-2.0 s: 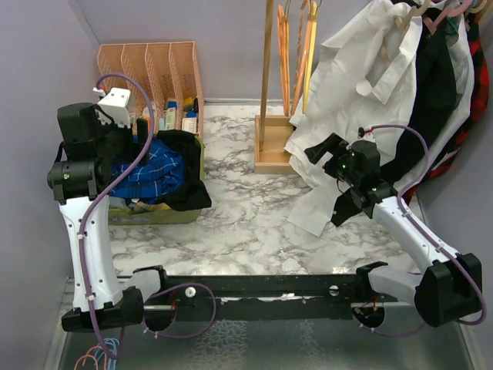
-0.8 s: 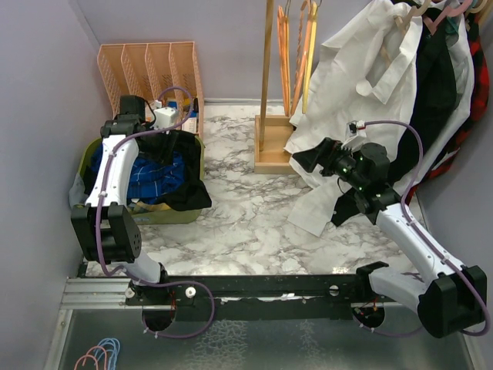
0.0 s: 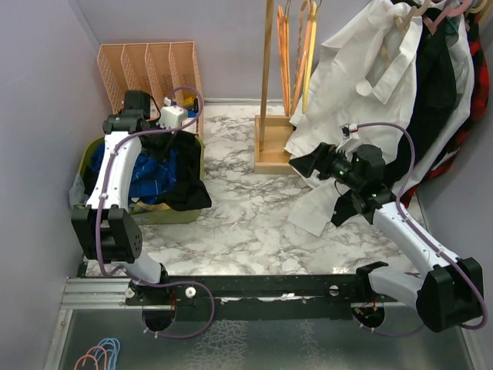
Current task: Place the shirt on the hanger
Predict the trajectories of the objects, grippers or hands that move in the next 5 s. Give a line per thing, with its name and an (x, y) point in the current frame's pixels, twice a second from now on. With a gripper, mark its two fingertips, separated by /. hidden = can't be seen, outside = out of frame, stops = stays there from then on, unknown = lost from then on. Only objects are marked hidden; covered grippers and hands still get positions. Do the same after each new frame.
blue plaid shirt: (139, 170) (148, 137) (148, 143) (152, 156) (156, 162) (161, 165) (184, 164) (199, 167) (200, 168) (200, 169) (204, 170)
robot's left gripper: (169, 158)/(170, 158) (131, 91)/(132, 91) (123, 87)/(124, 87) (135, 102)/(136, 102) (153, 119)/(155, 120) (161, 127)/(163, 129) (144, 125)/(172, 148) (144, 151)/(167, 175) (144, 142)/(161, 158) (162, 157)/(171, 168) (167, 162)/(168, 163)
robot's right gripper: (290, 161)/(305, 161) (216, 193)/(227, 166) (169, 172)/(178, 142) (162, 165)/(174, 126) (151, 145)/(153, 101) (149, 156)/(147, 146) (205, 138)/(206, 136) (224, 151)/(225, 150) (223, 167)/(224, 166) (225, 169)/(226, 168) (232, 180)/(246, 152)

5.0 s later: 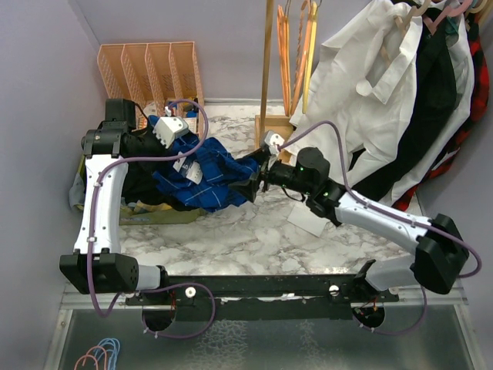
blue plaid shirt: (204, 170) (206, 171) (208, 172) (209, 173) (208, 173) (208, 173) (208, 173) (216, 153) (238, 103) (240, 140) (242, 180)
robot's left gripper: (167, 162)/(168, 163) (167, 162)/(168, 163) (167, 165)/(167, 166) (152, 156)/(166, 179) (162, 141)/(167, 171) (189, 156)/(181, 179) (179, 164)/(178, 166) (178, 112)/(178, 112) (182, 32)/(183, 32) (180, 23)/(180, 23) (214, 149)/(214, 149)
robot's right gripper: (228, 185)/(241, 159) (217, 169)/(221, 132) (202, 162)/(202, 159) (237, 179)/(238, 177) (239, 175)/(240, 174) (238, 176)/(239, 174) (238, 176)/(239, 174) (249, 134)/(250, 132) (293, 22)/(296, 19) (284, 50)/(286, 48) (272, 193)/(273, 192)

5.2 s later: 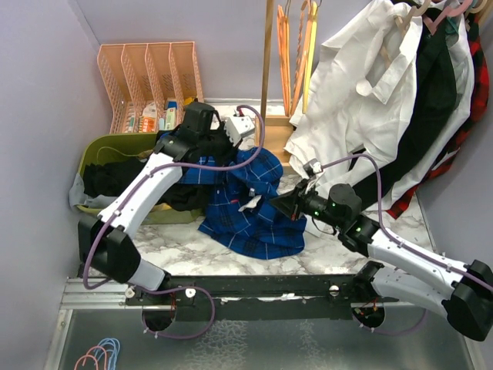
yellow hanger: (310, 55) (310, 55) (310, 55) (310, 55) (310, 55) (310, 55) (311, 55) (314, 54) (323, 54) (331, 52) (342, 52)
robot's left gripper: (239, 152)/(239, 153) (240, 140)/(241, 141) (222, 111)/(238, 134) (212, 146)/(224, 170) (219, 159)/(226, 182) (220, 160)/(221, 162) (214, 133)/(214, 133) (203, 125)/(205, 128) (192, 107)/(212, 127) (217, 154)/(229, 182) (219, 148)/(237, 170)
robot's right gripper: (271, 198)/(272, 197) (288, 186)/(290, 185) (290, 186)/(300, 186) (291, 183)/(307, 180) (296, 151)/(314, 142) (318, 72)/(335, 70) (307, 80)/(320, 80) (310, 79)/(325, 80) (318, 76)/(324, 76) (326, 72)/(330, 72) (346, 65)/(350, 65)

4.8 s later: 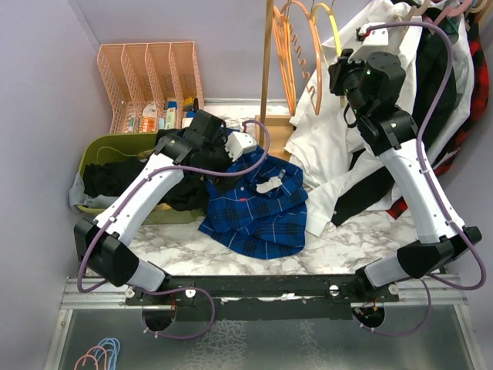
blue plaid shirt: (246, 197) (248, 197) (244, 196) (244, 196) (244, 196) (244, 195) (246, 194) (247, 192) (248, 190) (246, 188) (243, 185)
yellow hanger: (334, 52) (352, 51) (371, 115) (350, 147) (330, 179) (313, 195) (306, 179) (300, 163) (292, 156) (278, 151) (265, 153)
robot's left gripper: (221, 164)/(235, 188) (224, 152)/(244, 170) (246, 156)/(266, 173) (247, 166)/(256, 174) (251, 170)/(251, 170) (252, 148)/(252, 148) (257, 142)/(257, 142) (269, 133)/(269, 134) (270, 129)/(271, 129) (260, 134)/(267, 144) (231, 117)/(237, 146)
robot's right gripper: (333, 66)/(337, 66) (355, 71)/(360, 71) (373, 134)/(377, 135) (369, 196)/(372, 197) (349, 214)/(352, 214) (333, 212)/(335, 211) (323, 196)/(326, 195) (315, 183)/(317, 182) (303, 173)/(305, 172) (294, 163)/(296, 162) (286, 176)/(288, 175)

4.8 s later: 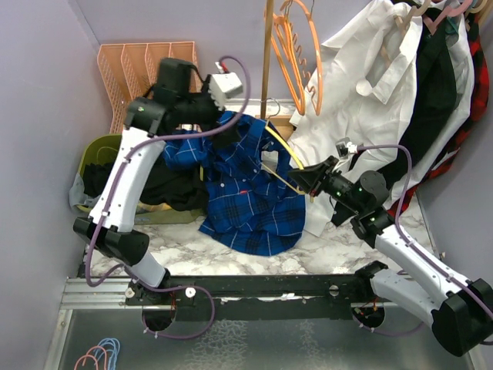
blue plaid shirt: (243, 183) (242, 188) (241, 190) (241, 190) (239, 191) (236, 194) (235, 192) (232, 191) (227, 188) stops
yellow hanger: (268, 150) (261, 158) (258, 162) (257, 164) (255, 165) (252, 166) (249, 159) (244, 156) (235, 153) (235, 153) (229, 154)
robot's left gripper: (228, 113)/(242, 139) (240, 123)/(241, 152) (242, 128)/(241, 155) (243, 138)/(242, 157) (243, 148)/(242, 155) (241, 152)/(240, 155) (235, 142)/(236, 145) (229, 144)/(229, 147) (218, 139)/(219, 142) (218, 139)/(219, 142) (217, 143)/(218, 146)
robot's right gripper: (288, 172)/(290, 170) (283, 182)/(284, 180) (284, 186)/(285, 183) (283, 185)/(284, 183) (282, 187)/(283, 184) (282, 185)/(284, 180) (309, 188)/(328, 167) (296, 202)/(307, 191) (261, 211)/(269, 199) (268, 190)/(281, 183) (268, 188)/(269, 188)

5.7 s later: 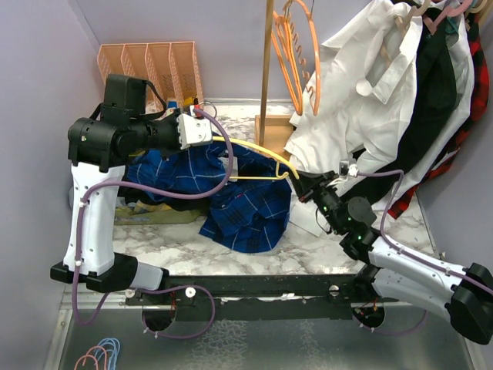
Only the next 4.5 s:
blue plaid shirt: (220, 189) (220, 187) (220, 186) (220, 185) (219, 179) (233, 181) (230, 189) (230, 202) stops
yellow hanger: (219, 157) (213, 152) (207, 147) (202, 143) (206, 142) (226, 145) (228, 159) (230, 185) (231, 205) (231, 207)
robot's left gripper: (197, 138)/(197, 142) (186, 126)/(187, 130) (178, 116)/(179, 120) (173, 115)/(174, 118) (191, 117)/(192, 120) (217, 132)/(219, 135) (218, 145)/(219, 148) (227, 175)/(227, 178) (228, 193)/(227, 196) (231, 195)/(230, 198)
robot's right gripper: (290, 169)/(292, 168) (288, 166)/(289, 166) (283, 160)/(284, 159) (278, 159)/(280, 159) (263, 160)/(264, 159) (220, 145)/(221, 145) (253, 189)/(255, 189) (271, 209)/(284, 180) (274, 231)/(271, 202) (275, 232)/(273, 209)

